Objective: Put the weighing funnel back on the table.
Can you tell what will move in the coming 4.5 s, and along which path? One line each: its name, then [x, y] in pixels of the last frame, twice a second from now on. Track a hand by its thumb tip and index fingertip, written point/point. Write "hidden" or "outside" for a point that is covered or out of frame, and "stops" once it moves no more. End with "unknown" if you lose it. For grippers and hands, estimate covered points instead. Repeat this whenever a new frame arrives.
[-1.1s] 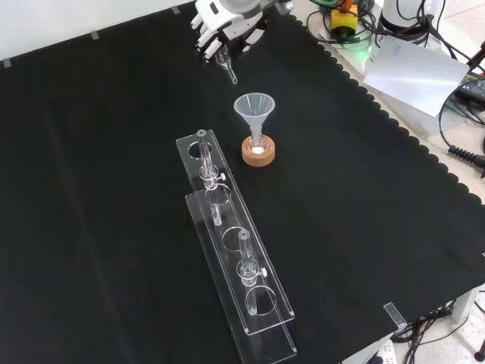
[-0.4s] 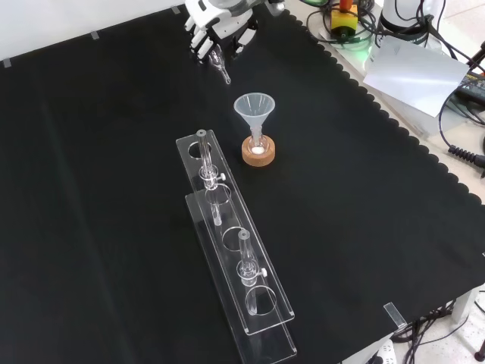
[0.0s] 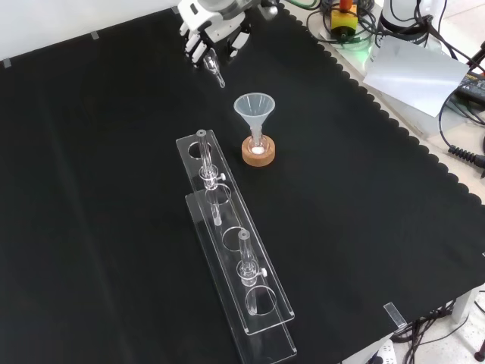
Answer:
clear glass weighing funnel: [213, 65] [199, 81] [189, 98] [187, 111] [185, 118] [184, 122] stops
white robot hand: [228, 61]/[196, 67] [214, 77]/[182, 83] [203, 94]/[173, 102] [200, 108]/[172, 115] [198, 115]/[170, 123] [197, 120]/[170, 127] [199, 120]/[169, 125] [201, 120]/[167, 123] [203, 108]/[164, 111] [205, 99]/[161, 102]

